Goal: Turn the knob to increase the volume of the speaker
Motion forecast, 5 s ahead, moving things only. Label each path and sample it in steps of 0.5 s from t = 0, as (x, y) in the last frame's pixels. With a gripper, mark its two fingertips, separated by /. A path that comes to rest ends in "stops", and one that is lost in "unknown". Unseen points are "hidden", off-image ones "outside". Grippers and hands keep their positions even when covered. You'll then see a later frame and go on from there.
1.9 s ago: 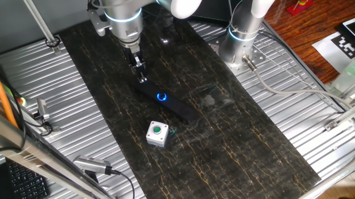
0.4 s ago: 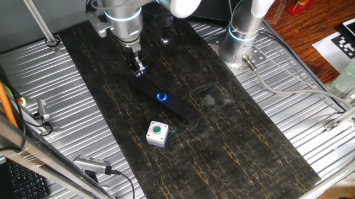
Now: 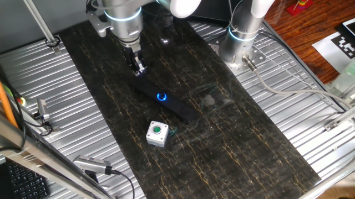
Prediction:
gripper: (137, 74)/(137, 74) (136, 78)/(136, 78) (137, 78)/(137, 78) (136, 78)/(136, 78) (136, 78)/(136, 78) (136, 78)/(136, 78) (147, 87)/(147, 87) (154, 94)/(152, 92) (157, 97)/(154, 95) stops

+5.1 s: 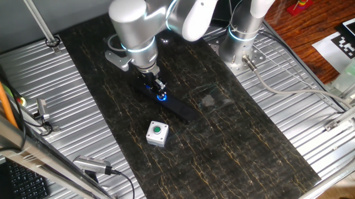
gripper: (159, 96)/(154, 93) (160, 97)/(153, 92) (165, 97)/(158, 92) (166, 99)/(159, 94) (166, 99)/(159, 94) (166, 97)/(158, 93) stops

